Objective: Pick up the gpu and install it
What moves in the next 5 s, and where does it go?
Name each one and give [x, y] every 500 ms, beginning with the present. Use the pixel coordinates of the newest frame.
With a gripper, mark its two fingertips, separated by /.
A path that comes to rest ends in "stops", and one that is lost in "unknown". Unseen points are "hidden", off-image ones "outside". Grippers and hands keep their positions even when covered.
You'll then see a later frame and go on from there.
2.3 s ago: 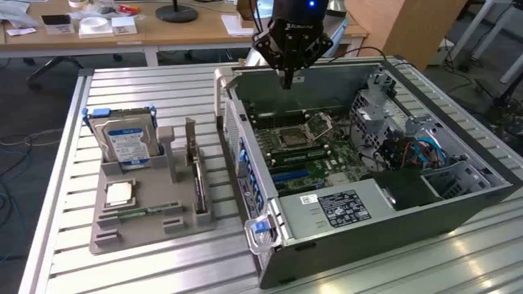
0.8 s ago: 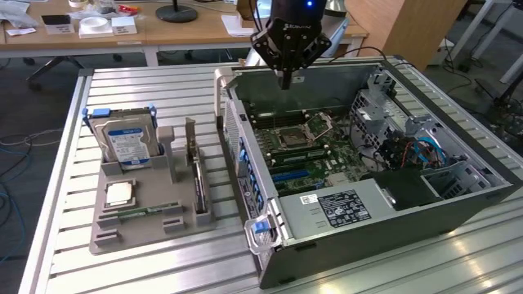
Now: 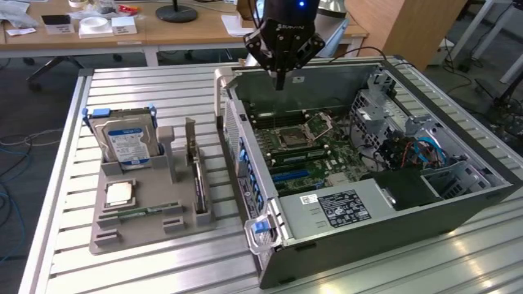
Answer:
gripper: [277, 86]/[276, 86] [274, 87]/[274, 87] [272, 87]/[271, 87] [270, 87]/[270, 87] [268, 87]/[268, 87] [267, 87]/[266, 87] [264, 88]/[264, 88] [262, 88]/[262, 88] [260, 88]/[260, 88] stops

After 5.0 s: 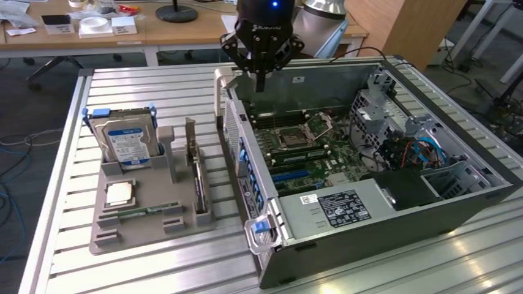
gripper: [258, 88]/[257, 88] [255, 88]/[255, 88] [253, 89]/[252, 89] [249, 89]/[249, 89] [246, 89]/[245, 89] [241, 89]/[241, 89] [235, 90]/[235, 90] [229, 90]/[229, 90] [221, 91]/[221, 91] [212, 91]/[211, 91] [205, 92]/[205, 92]

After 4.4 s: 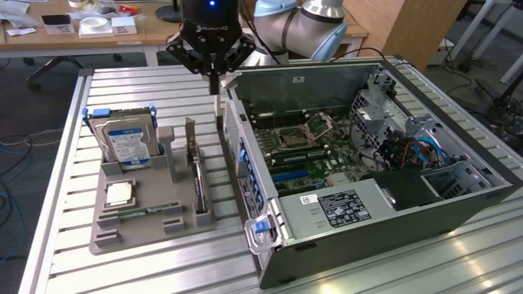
gripper: [214, 91]/[213, 91] [206, 92]/[206, 92] [201, 92]/[200, 92] [195, 93]/[195, 93] [190, 93]/[190, 93] stops

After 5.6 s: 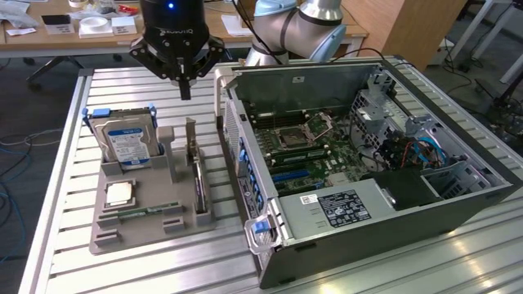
gripper: [186, 97]/[186, 97] [185, 97]/[184, 97] [184, 99]/[184, 99] [184, 99]/[184, 99] [184, 99]/[184, 99] [184, 99]/[184, 99] [184, 102]/[184, 102] [185, 106]/[184, 106] stops

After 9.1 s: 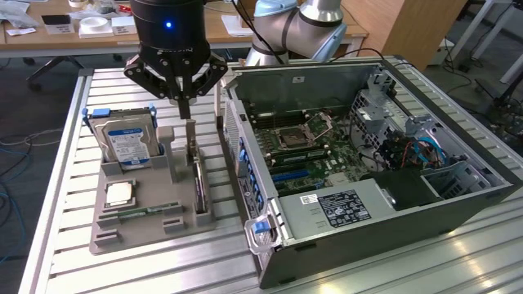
gripper: [186, 115]/[186, 115] [186, 115]/[186, 115] [190, 115]/[182, 116] [196, 115]/[176, 116] [197, 115]/[175, 117] [197, 118]/[175, 120] [197, 123]/[176, 124] [198, 127]/[177, 129] [198, 131]/[178, 133] [199, 135]/[178, 137] [199, 139]/[179, 140]

